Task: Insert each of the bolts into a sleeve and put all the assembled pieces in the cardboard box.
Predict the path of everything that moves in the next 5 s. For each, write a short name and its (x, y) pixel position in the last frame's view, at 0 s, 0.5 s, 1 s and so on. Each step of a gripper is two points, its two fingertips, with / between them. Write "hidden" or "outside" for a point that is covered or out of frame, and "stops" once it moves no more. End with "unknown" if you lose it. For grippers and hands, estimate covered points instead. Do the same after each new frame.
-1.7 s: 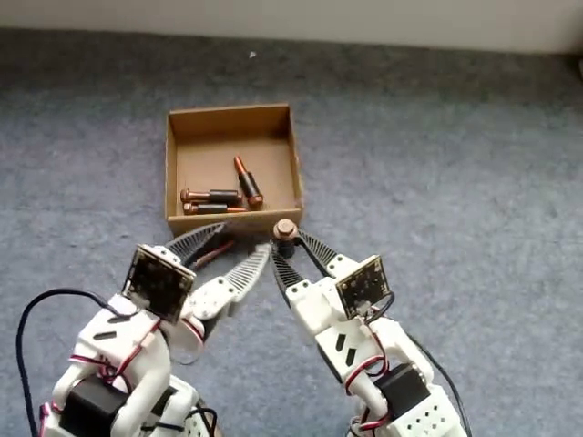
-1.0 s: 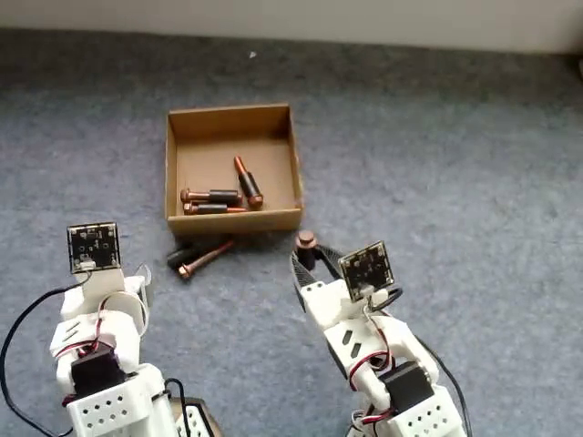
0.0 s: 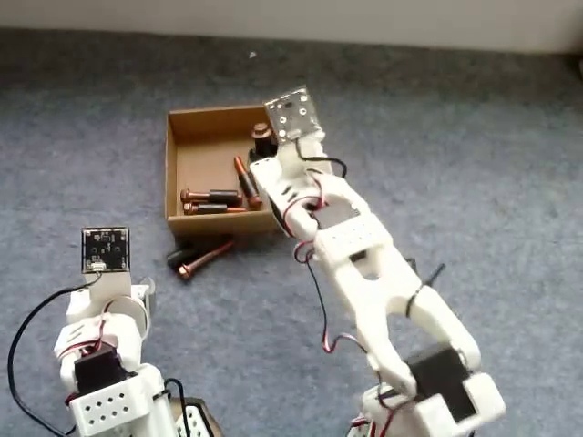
copper bolt with black sleeve: (266, 148) (276, 162) (284, 173) stops
copper bolt: (206, 259) (206, 259) (206, 259) hidden hidden hidden hidden hidden hidden (218, 265) (218, 265)
left gripper: (118, 281)/(150, 280) (110, 285)/(142, 282) (102, 289)/(133, 284) (85, 292)/(114, 283) stops
right gripper: (254, 155)/(276, 147) (235, 182)/(255, 172) (211, 213)/(230, 201) (181, 254)/(198, 233) (172, 263)/(191, 239) (171, 264)/(192, 241) (173, 265)/(189, 243) (179, 263)/(188, 247) (188, 244)/(196, 230) (197, 221)/(207, 207) (234, 246)/(246, 234)

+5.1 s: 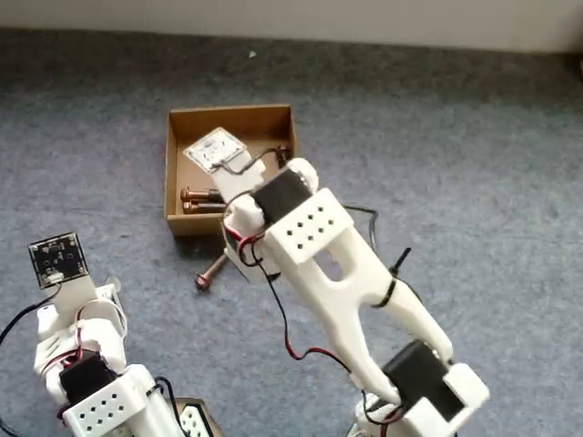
copper bolt: (218, 265) (218, 265) (218, 265) (218, 265) (217, 264) (216, 264) (212, 248) (207, 246) (208, 232) (215, 232) (212, 238)
left gripper: (85, 290)/(114, 280) (101, 252)/(138, 248) (158, 237)/(195, 243) (210, 239)/(245, 255) (210, 248)/(233, 260) (209, 257)/(221, 265) (206, 243)/(219, 249) (200, 242)/(214, 241) (200, 233)/(210, 225) (199, 229)/(208, 218) (202, 221)/(230, 192)
right gripper: (243, 253)/(255, 241) (311, 272)/(325, 264) (325, 278)/(342, 272) (326, 279)/(343, 273) stops

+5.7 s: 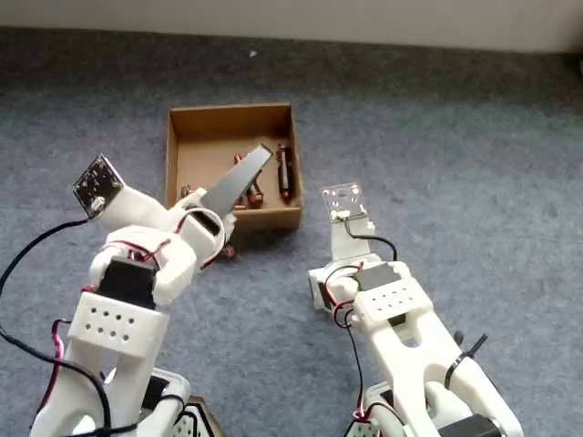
copper bolt with black sleeve: (211, 194) (211, 194) (211, 194) hidden hidden hidden hidden hidden hidden (211, 180) (211, 180)
left gripper: (208, 208)/(268, 147) (202, 229)/(256, 197) (193, 237)/(232, 237) (201, 233)/(228, 252) (206, 235)/(226, 268) (209, 233)/(228, 271) (211, 228)/(228, 262) (215, 236)/(226, 264) (212, 237)/(220, 255) (212, 231)/(220, 242) (215, 225)/(226, 231)
right gripper: (327, 283)/(343, 278) (328, 283)/(344, 278) (329, 283)/(345, 278) (338, 281)/(354, 278) (342, 280)/(358, 278) (342, 280)/(358, 278) (342, 280)/(358, 278) (342, 280)/(358, 278) (342, 280)/(358, 278) (342, 280)/(358, 278) (334, 271)/(351, 268)

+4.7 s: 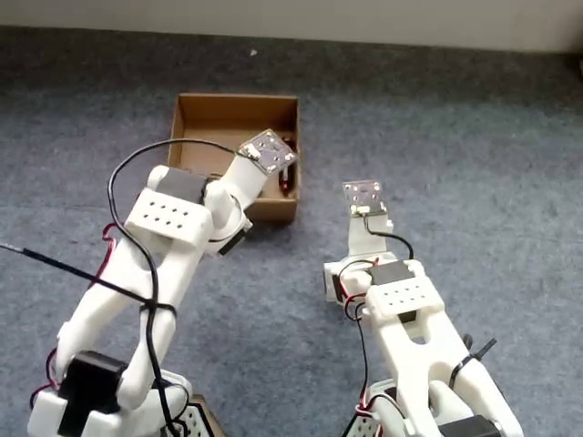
black sleeve: hidden (335, 259) (324, 259) (294, 249) (285, 252) (282, 252) (275, 248) (272, 251) (274, 250) (274, 250) (286, 252)
copper bolt: hidden hidden (225, 212) (237, 206) (255, 213) (261, 219) (252, 216) (252, 220) (257, 231) (260, 236) (282, 249)
left gripper: (212, 228)/(221, 238) (217, 223)/(230, 227) (215, 205)/(231, 207) (222, 195)/(239, 194) (238, 202)/(257, 201) (244, 206)/(264, 206) (235, 202)/(256, 201) (234, 205)/(255, 204) (238, 217)/(259, 216) (241, 223)/(262, 223) (212, 214)/(265, 218)
right gripper: (342, 280)/(358, 278) (329, 264)/(347, 261) (312, 260)/(333, 257) (282, 250)/(304, 243) (273, 253)/(295, 242) (269, 254)/(290, 240) (261, 253)/(282, 236) (259, 261)/(278, 238) (261, 262)/(278, 237) (262, 263)/(278, 238) (271, 254)/(290, 238)

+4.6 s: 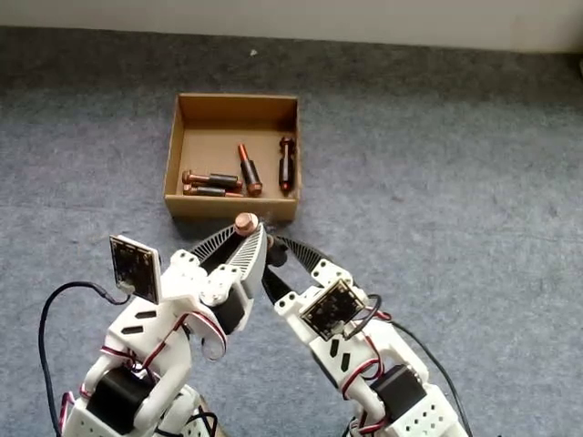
black sleeve: (274, 250) (289, 252) (299, 239) (309, 226) (312, 210) (289, 183) (266, 155) (258, 162) stops
copper bolt: (261, 237) (288, 252) (299, 239) (309, 226) (313, 211) (291, 184) (268, 158) (261, 170) stops
left gripper: (241, 224)/(262, 224) (205, 211)/(266, 217) (183, 228)/(227, 231) (162, 244)/(188, 245) (145, 258)/(157, 257) stops
right gripper: (262, 263)/(278, 238) (273, 252)/(293, 238) (285, 241)/(304, 227) (297, 229)/(315, 217) (302, 214)/(320, 203) (279, 185)/(300, 175) (257, 155)/(281, 147) (266, 170)/(283, 164) (290, 209)/(301, 206) (322, 209)/(329, 207) (359, 247)/(367, 245)

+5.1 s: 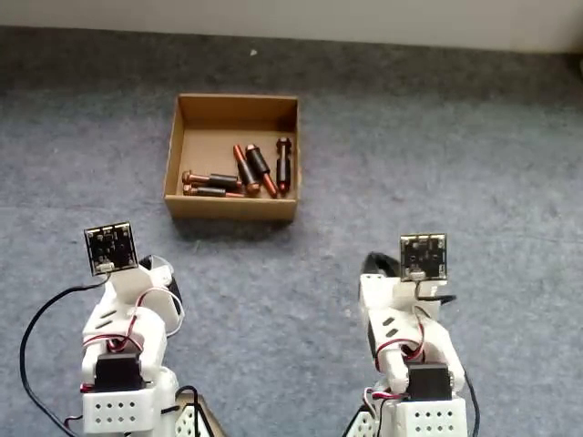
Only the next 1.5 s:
left gripper: (145, 259)/(157, 259) (149, 272)/(160, 270) (156, 304)/(167, 305) (158, 311)/(169, 312)
right gripper: (367, 256)/(375, 254) (381, 302)/(390, 301) (380, 309)/(389, 308) (380, 309)/(389, 308)

